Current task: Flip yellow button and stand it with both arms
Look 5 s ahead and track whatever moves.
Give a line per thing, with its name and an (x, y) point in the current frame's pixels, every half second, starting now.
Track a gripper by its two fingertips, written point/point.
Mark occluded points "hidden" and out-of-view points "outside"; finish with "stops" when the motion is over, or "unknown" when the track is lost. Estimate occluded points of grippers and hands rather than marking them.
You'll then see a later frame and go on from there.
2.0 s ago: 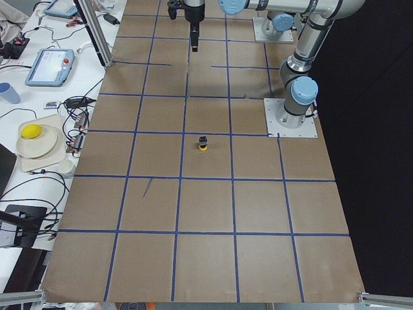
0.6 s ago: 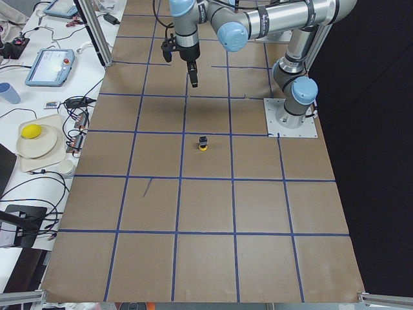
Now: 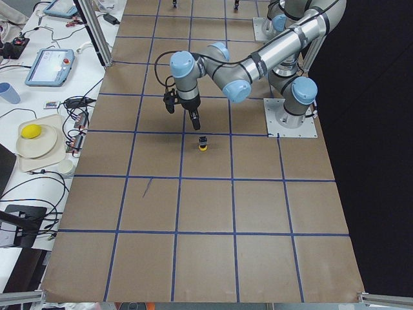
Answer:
robot's left gripper: (199, 130)/(195, 115) (207, 149)/(202, 135) (209, 151)/(204, 139) (205, 146)/(203, 141) (197, 132)/(196, 126) (193, 80)/(192, 74) (193, 29)/(193, 21) outside outside outside outside

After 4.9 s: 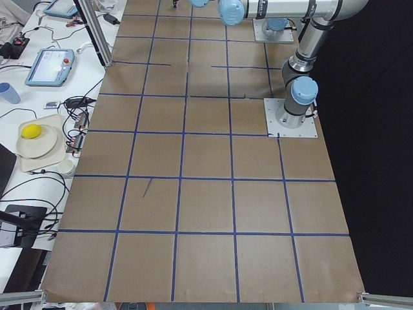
robot's left gripper: outside outside outside outside outside outside outside (199, 18)/outside (193, 39)/(192, 22) (191, 47)/(190, 34) (191, 50)/(190, 38)

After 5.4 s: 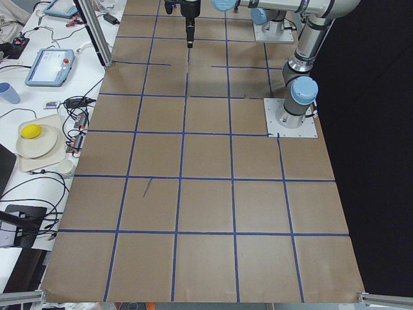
robot's right gripper: outside outside (202, 3)/(199, 0) (202, 4)/(199, 1) (202, 5)/(199, 3) (204, 5)/(198, 1) outside outside outside outside outside

